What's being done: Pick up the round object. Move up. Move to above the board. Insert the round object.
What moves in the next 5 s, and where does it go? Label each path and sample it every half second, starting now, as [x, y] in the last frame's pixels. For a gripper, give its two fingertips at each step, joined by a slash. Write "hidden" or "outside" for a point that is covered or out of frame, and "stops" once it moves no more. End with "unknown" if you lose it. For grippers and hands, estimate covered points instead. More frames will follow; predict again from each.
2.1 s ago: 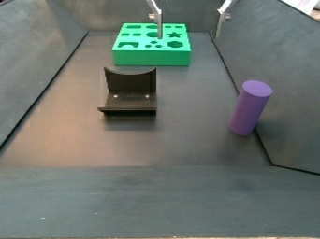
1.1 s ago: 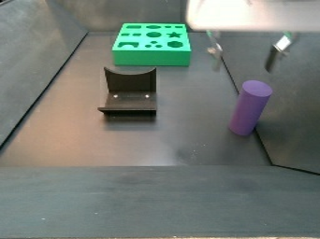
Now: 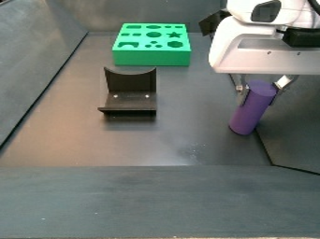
purple cylinder: [253, 107] [253, 108] [254, 105] [264, 88] [280, 64] [293, 33] [300, 10] [302, 7] stops
gripper: [245, 103]/[263, 103] [244, 105]/[263, 105] [244, 101]/[263, 102] [252, 83]/[273, 83] [270, 61]/[291, 61] [286, 23]/[309, 24] outside stops

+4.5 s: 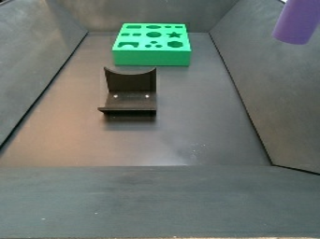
purple cylinder: [302, 7] [302, 7] [302, 7] [302, 7] [292, 5] [278, 2] hidden hidden hidden hidden hidden

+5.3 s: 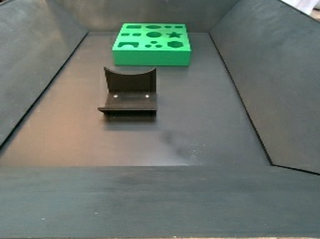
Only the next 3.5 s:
purple cylinder: hidden [161, 2] [156, 7] [153, 14] [154, 18] [155, 21] [154, 26] [154, 31]
gripper: outside outside outside/[161, 0] [147, 8]/[159, 9] [148, 12]/[159, 14] [148, 13]/[160, 14] [149, 21]/[160, 22] [148, 28]/[158, 29]

